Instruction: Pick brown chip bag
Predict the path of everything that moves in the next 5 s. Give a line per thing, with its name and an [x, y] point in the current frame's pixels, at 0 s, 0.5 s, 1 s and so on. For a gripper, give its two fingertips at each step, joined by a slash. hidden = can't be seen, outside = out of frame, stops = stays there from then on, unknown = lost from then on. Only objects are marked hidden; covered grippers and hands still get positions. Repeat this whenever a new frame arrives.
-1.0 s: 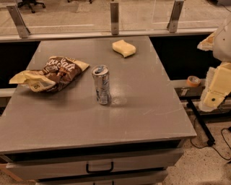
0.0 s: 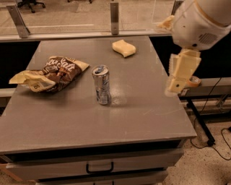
brown chip bag: [52, 74] [52, 74] [52, 74] [52, 74] [52, 74] [52, 74] [52, 74] [51, 74] [51, 74] [50, 70] [52, 58]
robot gripper: [170, 94]/[156, 29] [131, 90]/[118, 25] [119, 91]/[104, 25] [111, 90]/[96, 24] [87, 89]/[71, 24] [75, 96]/[63, 37] [64, 101]/[55, 47] [53, 102]/[47, 57] [43, 95]/[39, 69] [43, 81]/[42, 68] [48, 61]/[48, 50]

